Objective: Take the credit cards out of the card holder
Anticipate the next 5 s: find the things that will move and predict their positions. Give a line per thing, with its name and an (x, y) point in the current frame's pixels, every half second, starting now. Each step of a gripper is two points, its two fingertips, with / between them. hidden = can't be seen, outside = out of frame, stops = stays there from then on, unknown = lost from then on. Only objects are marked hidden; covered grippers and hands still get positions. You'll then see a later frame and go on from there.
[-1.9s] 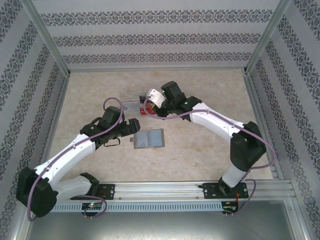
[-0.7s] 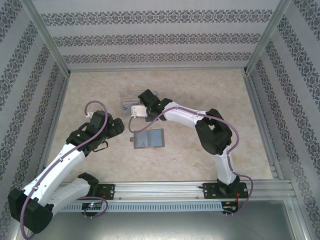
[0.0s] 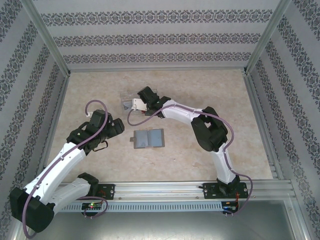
robot's left gripper: (102, 132)/(119, 125) (103, 133)/(121, 126) (115, 132)/(129, 126) (130, 141)/(143, 137) (134, 143)/(146, 139) (137, 143)/(148, 140) (141, 142)/(151, 139) (144, 139)/(155, 136) (142, 137)/(154, 135) (140, 138)/(145, 137) (139, 141)/(142, 141)
robot's right gripper: (150, 106)/(150, 102) (153, 101)/(154, 99) (162, 103)/(162, 102) (163, 135)/(163, 135) (163, 139)/(163, 139) (163, 139)/(163, 139) (163, 139)/(163, 139) (165, 137)/(165, 137) (169, 127)/(169, 127) (155, 131)/(155, 131) (150, 136)/(150, 136)

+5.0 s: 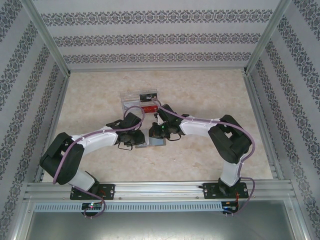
white credit card: (143, 138) (143, 138) (143, 138) (144, 137) (146, 137) (152, 133) (160, 120) (151, 102) (141, 104) (131, 105) (130, 106)
robot's left gripper: (139, 141)/(142, 141) (139, 142)/(141, 142) (139, 143)/(141, 142) (140, 143)/(141, 143) (140, 142)/(140, 142) (140, 142)/(140, 142) (141, 140)/(141, 140) (125, 128)/(141, 124) (103, 118)/(120, 109) (93, 120)/(110, 111) (91, 122)/(108, 112)
robot's right gripper: (150, 136)/(150, 136) (148, 137)/(150, 137) (148, 137)/(150, 138) (148, 138)/(149, 138) (152, 136)/(152, 136) (157, 133)/(157, 133) (165, 122)/(166, 122) (157, 101)/(158, 101) (150, 94)/(150, 94) (135, 99)/(135, 99) (134, 104)/(134, 104)

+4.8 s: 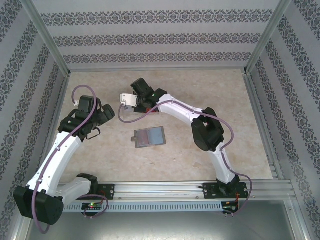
robot's left gripper: (92, 122)/(109, 112) (91, 122)/(108, 112) (91, 122)/(108, 113) (92, 123)/(109, 113) (92, 123)/(109, 114) (95, 125)/(111, 116) (96, 126)/(113, 117) (96, 126)/(112, 117) (96, 126)/(112, 117) (96, 126)/(112, 117) (99, 125)/(115, 117)
robot's right gripper: (134, 104)/(134, 103) (133, 105)/(133, 104) (132, 107)/(132, 106) (132, 106)/(132, 106) (133, 103)/(134, 99) (136, 96)/(136, 94) (132, 100)/(135, 96) (132, 105)/(136, 98) (133, 103)/(138, 96) (135, 100)/(139, 94) (136, 98)/(141, 93)

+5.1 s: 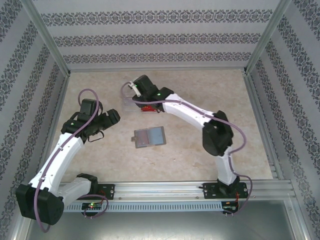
robot's left gripper: (101, 125)/(116, 117) (123, 132)/(135, 127) (131, 139)/(142, 136) (135, 141)/(144, 139) (136, 144)/(145, 142) (140, 142)/(148, 141) (142, 141)/(150, 140) (141, 138)/(156, 135) (134, 135)/(149, 133) (135, 138)/(136, 138) (136, 140)/(137, 140)
robot's right gripper: (138, 98)/(143, 94) (158, 125)/(160, 124) (167, 139)/(167, 139) (166, 138)/(166, 138) (166, 138)/(166, 138) (166, 138)/(166, 138) (166, 138)/(166, 138) (165, 138)/(166, 138) (164, 137)/(165, 136) (149, 129)/(150, 129) (147, 134)/(149, 135)

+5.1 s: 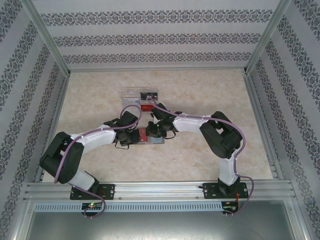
red credit card: (142, 135) (142, 135) (142, 135) (143, 135) (145, 134) (145, 134) (145, 134) (157, 127) (155, 116) (151, 107) (146, 104)
robot's left gripper: (136, 141)/(137, 140) (137, 143)/(137, 143) (137, 143)/(137, 143) (137, 143)/(137, 143) (138, 141)/(138, 141) (139, 140)/(139, 140) (139, 140)/(139, 140) (138, 140)/(138, 140) (130, 124)/(141, 122) (127, 119)/(139, 114) (113, 115)/(129, 109)
robot's right gripper: (147, 135)/(149, 135) (146, 135)/(147, 135) (145, 135)/(147, 135) (149, 133)/(149, 133) (150, 130)/(152, 130) (148, 131)/(150, 131) (147, 131)/(147, 131) (158, 126)/(159, 126) (158, 117)/(158, 117) (155, 106)/(155, 106) (146, 102)/(146, 101)

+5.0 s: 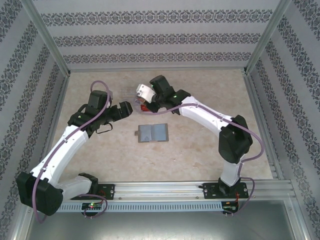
robot's left gripper: (113, 115)/(129, 109) (107, 116)/(123, 110) (107, 117)/(123, 111) (107, 118)/(124, 111) (108, 118)/(124, 112) (108, 118)/(125, 112) (110, 119)/(126, 112) (118, 124)/(131, 118) (135, 134)/(143, 131) (139, 138)/(146, 136) (140, 138)/(147, 136)
robot's right gripper: (146, 101)/(146, 101) (147, 108)/(147, 107) (148, 109)/(148, 108) (150, 106)/(150, 106) (151, 106)/(152, 102) (152, 99)/(153, 95) (156, 93)/(158, 91) (161, 110)/(162, 109) (169, 132)/(169, 132) (169, 135)/(169, 135) (169, 135)/(169, 135)

